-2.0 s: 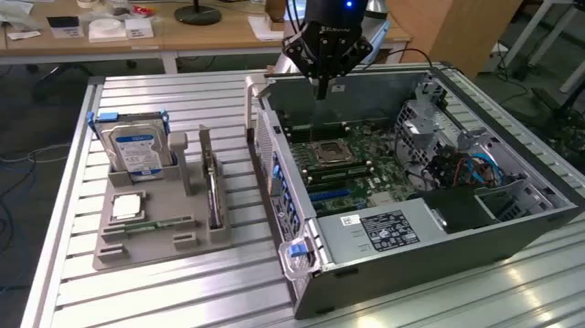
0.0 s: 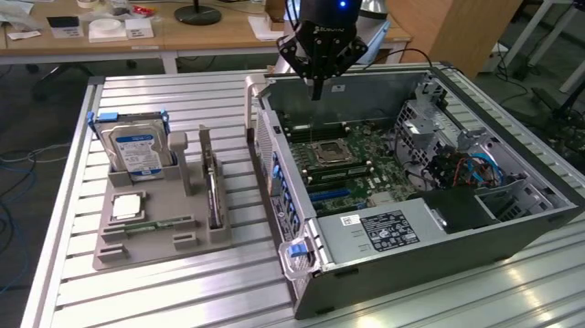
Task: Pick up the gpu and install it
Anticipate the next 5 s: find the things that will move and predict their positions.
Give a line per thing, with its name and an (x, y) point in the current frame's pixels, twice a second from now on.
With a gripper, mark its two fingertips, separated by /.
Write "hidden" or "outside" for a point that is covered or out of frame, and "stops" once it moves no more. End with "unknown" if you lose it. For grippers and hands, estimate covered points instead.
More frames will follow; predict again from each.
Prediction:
robot gripper: (314, 98)/(318, 98) (308, 99)/(312, 99) (302, 100)/(305, 100) (295, 100)/(299, 100) (292, 101)/(296, 101) (289, 101)/(292, 101) (284, 102)/(288, 102) (281, 102)/(284, 102) (280, 102)/(284, 102) (278, 102)/(281, 102) (275, 102)/(278, 102)

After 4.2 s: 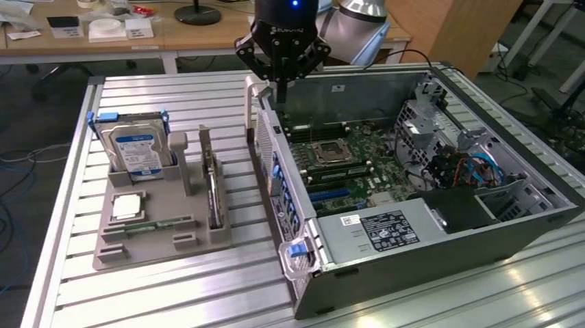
robot gripper: (280, 102)/(283, 102) (276, 102)/(280, 102) (273, 103)/(277, 103) (270, 103)/(274, 103) (266, 103)/(270, 103) (261, 104)/(265, 104) (257, 104)/(261, 104) (252, 104)/(256, 104) (248, 105)/(252, 105) (244, 105)/(248, 105) (241, 105)/(244, 105)

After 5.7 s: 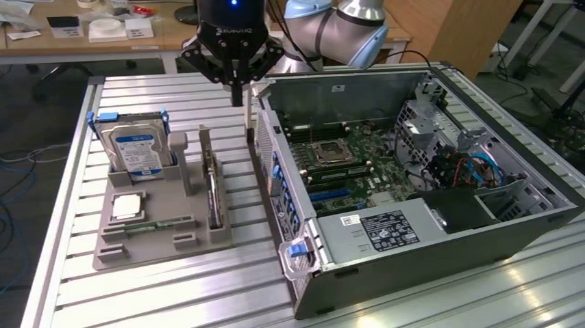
robot gripper: (236, 106)/(239, 106) (232, 106)/(235, 106) (227, 106)/(231, 106) (223, 107)/(226, 107) (217, 108)/(220, 108) (212, 108)/(216, 108) (207, 108)/(212, 108) (204, 109)/(209, 109) (202, 110)/(207, 110) (202, 112)/(206, 112) (201, 115)/(206, 115)

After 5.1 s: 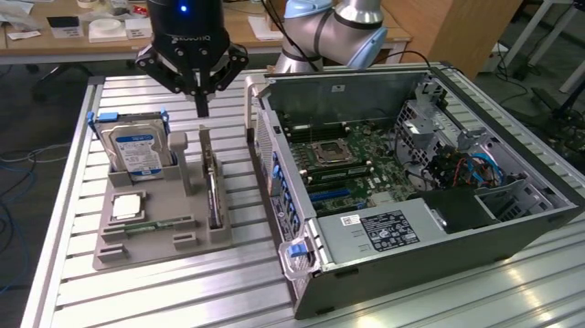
robot gripper: (201, 116)/(206, 116) (200, 122)/(205, 122) (200, 127)/(204, 127) (199, 131)/(204, 131) (198, 133)/(203, 133) (197, 135)/(202, 135) (197, 135)/(202, 135) (188, 134)/(211, 132) (177, 133)/(221, 129) (165, 132)/(232, 126) (163, 132)/(234, 126)

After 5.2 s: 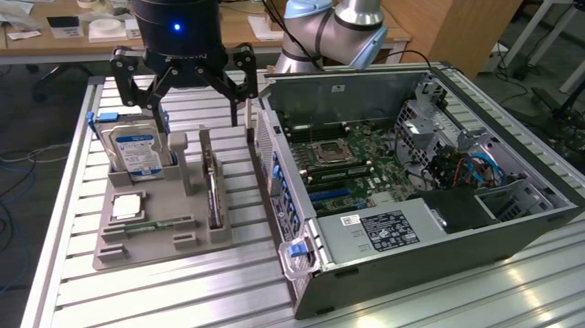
robot gripper: (163, 132)/(234, 126) (163, 133)/(234, 126) (163, 133)/(234, 127) (163, 134)/(234, 128) (163, 134)/(234, 128) (163, 135)/(234, 128) (163, 135)/(234, 129) (163, 136)/(234, 130) (164, 139)/(234, 133) (165, 142)/(234, 136) (166, 147)/(234, 140)

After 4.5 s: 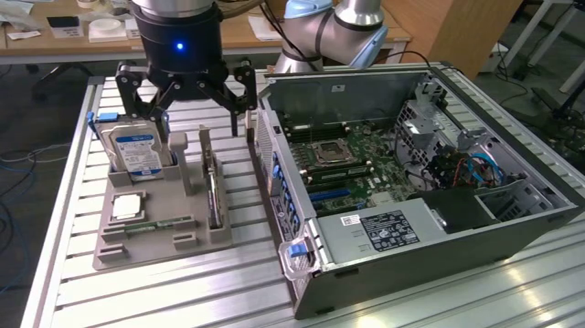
robot gripper: (165, 142)/(234, 136) (166, 147)/(234, 140) (168, 151)/(234, 145) (169, 154)/(234, 147) (169, 156)/(234, 150) (170, 160)/(234, 154) (171, 164)/(234, 158) (173, 168)/(234, 161) (174, 171)/(234, 165) (174, 174)/(234, 168) (175, 176)/(234, 170)

